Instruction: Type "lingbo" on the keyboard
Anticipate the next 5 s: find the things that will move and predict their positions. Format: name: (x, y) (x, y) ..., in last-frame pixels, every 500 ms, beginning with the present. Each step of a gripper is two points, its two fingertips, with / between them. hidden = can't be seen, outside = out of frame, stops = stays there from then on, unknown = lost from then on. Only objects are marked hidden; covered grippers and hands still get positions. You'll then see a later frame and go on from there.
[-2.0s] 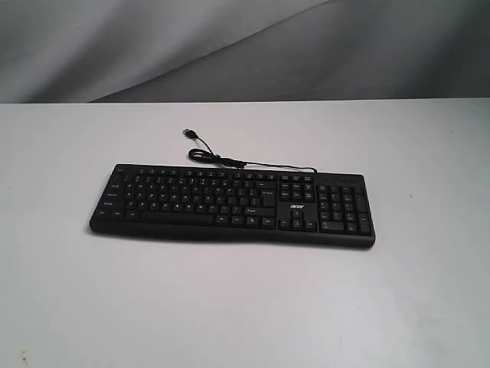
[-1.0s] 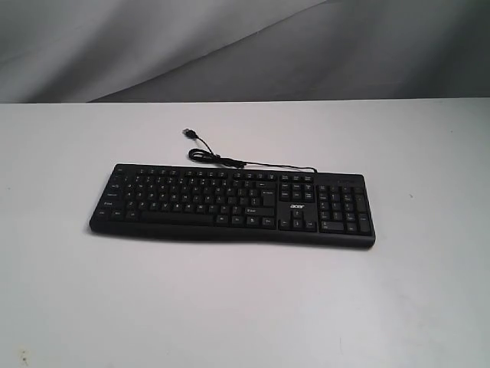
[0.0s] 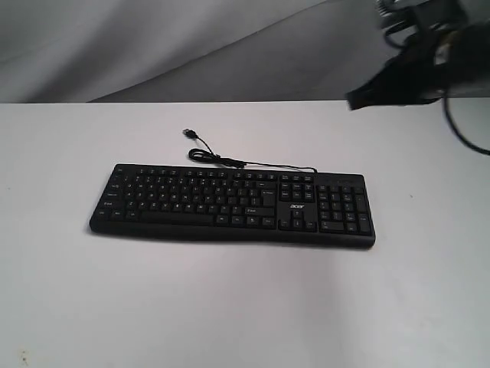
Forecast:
robot's right gripper: (377, 91)/(377, 91) (196, 165)/(196, 165) (204, 184)/(204, 184) (212, 191)/(212, 191) (214, 194)/(214, 194) (215, 196)/(215, 196) (215, 194)/(215, 194) (199, 180)/(199, 180) (204, 185)/(204, 185) (201, 187)/(201, 187) (182, 200)/(182, 200)

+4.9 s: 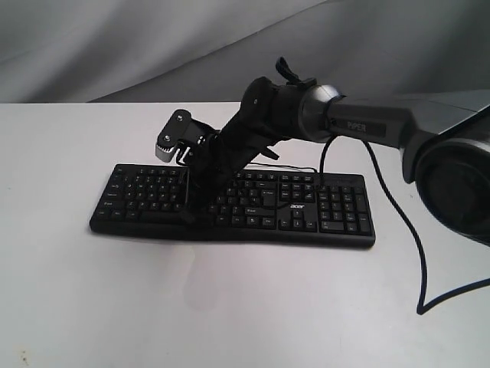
robot's right gripper: (182, 198)/(182, 198) (182, 200)/(182, 200) (182, 201)/(182, 201) (183, 205)/(183, 205) (168, 181)/(168, 181) (168, 189)/(168, 189) (169, 194)/(169, 194) (173, 192)/(173, 192) (172, 202)/(172, 202) (173, 205)/(173, 205) (182, 185)/(182, 185)

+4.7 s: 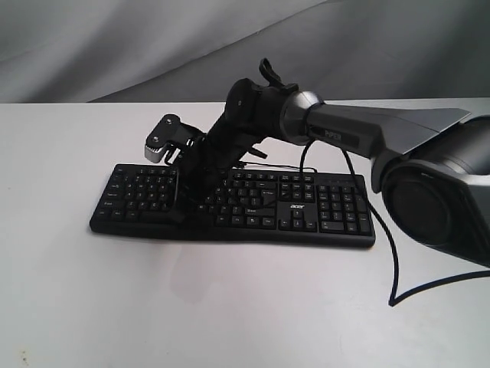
robot's right gripper: (172, 207)/(172, 207) (198, 183)/(198, 183) (217, 189)/(217, 189) (214, 185)/(214, 185) (213, 185)/(213, 185) (214, 88)/(214, 88) outside outside outside outside outside

